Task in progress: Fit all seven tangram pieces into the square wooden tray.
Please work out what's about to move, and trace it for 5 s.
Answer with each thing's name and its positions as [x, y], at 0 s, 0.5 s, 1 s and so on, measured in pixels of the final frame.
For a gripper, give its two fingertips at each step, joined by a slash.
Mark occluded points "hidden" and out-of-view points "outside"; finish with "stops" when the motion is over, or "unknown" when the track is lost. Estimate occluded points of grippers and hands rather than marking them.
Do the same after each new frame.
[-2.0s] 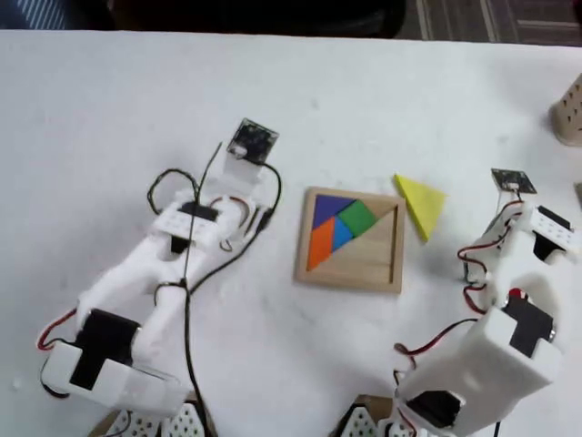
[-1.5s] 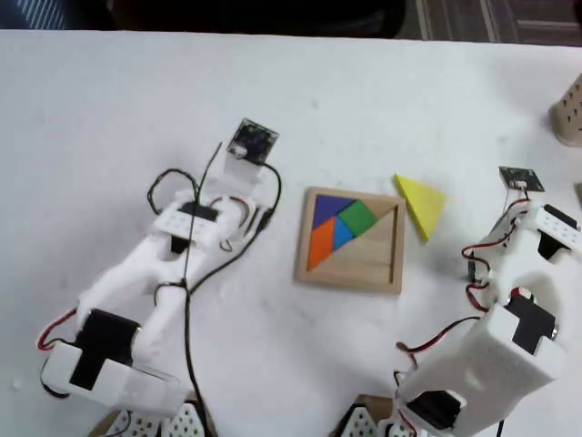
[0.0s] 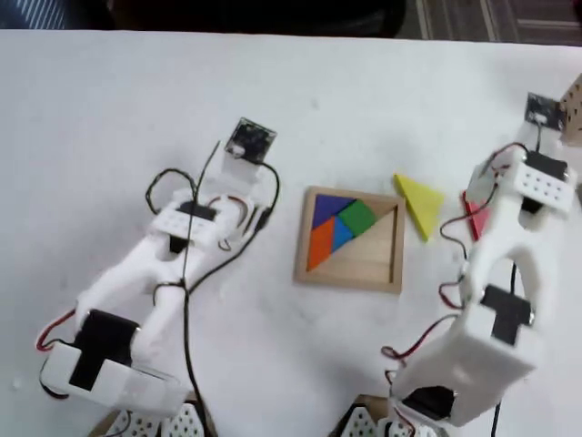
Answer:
red triangle piece: [485, 208] [485, 208] [485, 208] [482, 239] [483, 269] [483, 270] stops
right gripper: [489, 200]/[505, 205] [486, 187]/[500, 191] [483, 193]/[497, 197] [482, 231]/[496, 234] [485, 260]/[498, 264] [484, 261]/[497, 266] [483, 262]/[496, 268] [480, 263]/[494, 270] [473, 263]/[488, 270] [469, 268]/[491, 278] [473, 269]/[496, 281]

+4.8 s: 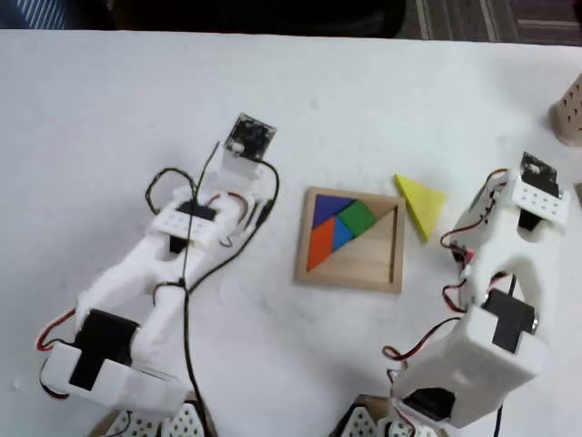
red triangle piece: [483, 272] [482, 277] [483, 276] [482, 278] [480, 280] [479, 281] [479, 278] [492, 279] [496, 284] [491, 292] [488, 295]
right gripper: [474, 270]/[497, 282] [473, 267]/[496, 280] [471, 269]/[495, 285] [471, 270]/[493, 286] [470, 270]/[492, 287] [470, 270]/[491, 288] [474, 270]/[491, 286] [482, 270]/[498, 285] [486, 274]/[503, 288] [487, 282]/[504, 295] [488, 278]/[507, 292]

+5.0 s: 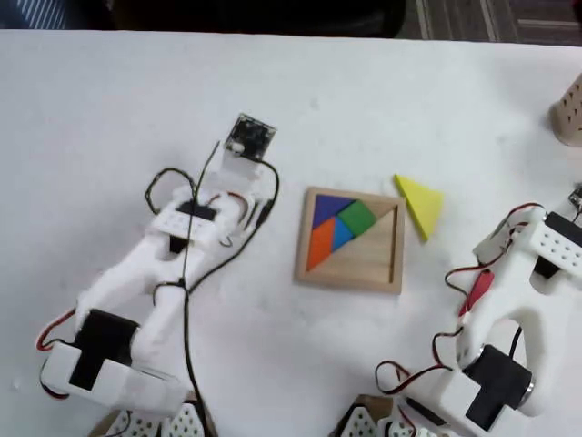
red triangle piece: [488, 295] [488, 295] [487, 296] [486, 297] [480, 293] [466, 273] [464, 279] [459, 282] [457, 284] [458, 287] [461, 288]
right gripper: [488, 278]/[507, 292] [485, 281]/[502, 298] [482, 283]/[499, 300] [478, 285]/[496, 302] [480, 285]/[497, 300] [465, 265]/[485, 276] [457, 265]/[481, 270] [445, 274]/[475, 278] [443, 278]/[473, 282] [444, 280]/[474, 285] [445, 283]/[474, 287]

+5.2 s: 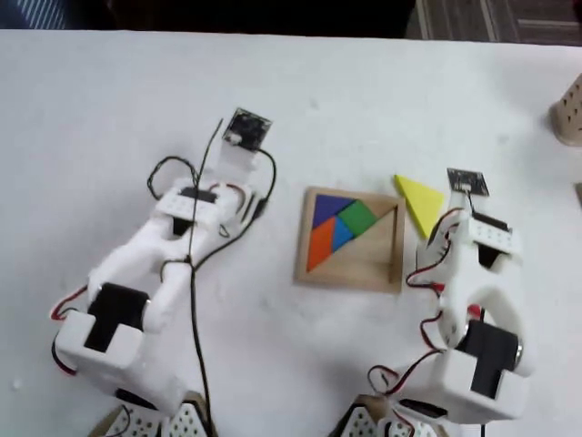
red triangle piece: [462, 288] [465, 287] [467, 287] [469, 287] [470, 287] [471, 288] [474, 291] [476, 293] [489, 300] hidden hidden
right gripper: [446, 284]/[475, 288] [448, 285]/[475, 289] [449, 286]/[475, 290] [451, 287]/[475, 290] [453, 286]/[475, 290] [455, 285]/[477, 290] [458, 285]/[480, 290] [460, 284]/[482, 290] [474, 290]/[495, 297] [493, 297]/[512, 309] [515, 306]/[531, 321]

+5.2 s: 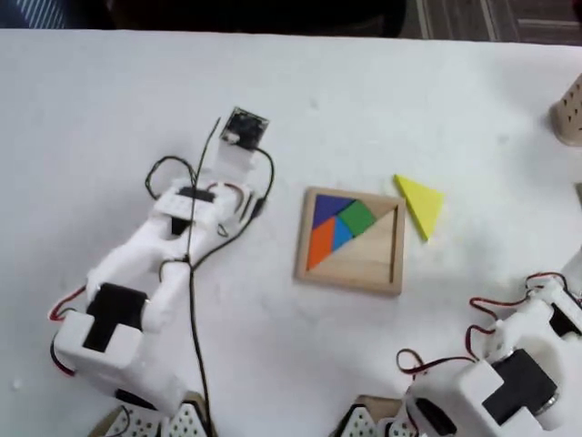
red triangle piece: hidden hidden [532, 261] [486, 255] [429, 248] [372, 240] [352, 250] [350, 256] [349, 260] stops
right gripper: [524, 310]/[538, 326] [524, 288]/[540, 302] [524, 266]/[541, 278] [479, 258]/[496, 264] [422, 254]/[441, 253] [366, 250]/[385, 242] [353, 262]/[365, 245] [353, 267]/[361, 247] [354, 270]/[359, 249] [355, 272]/[357, 251] [363, 265]/[369, 245]

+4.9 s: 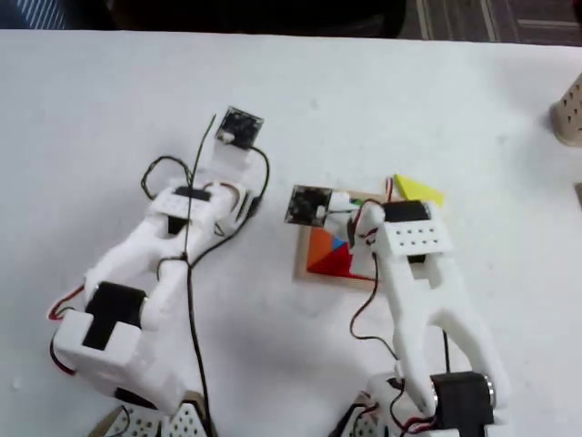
red triangle piece: [348, 264] [349, 264] [347, 263] [337, 269] [326, 275] [317, 280] [318, 280] [318, 280] [317, 279] [306, 272] [288, 262]
square wooden tray with fitted tangram pieces: [351, 240] [351, 240] [351, 240] [348, 248] [344, 257] [338, 267] [338, 267] [338, 267] [337, 265] [325, 257] [306, 246]
right gripper: [360, 268]/[365, 246] [372, 253]/[387, 239] [375, 251]/[390, 245] [366, 267]/[381, 260] [355, 282]/[370, 272] [351, 285]/[364, 274] [388, 274]/[403, 267] [405, 278]/[420, 273] [397, 284]/[412, 279] [380, 270]/[394, 265] [360, 256]/[375, 250]

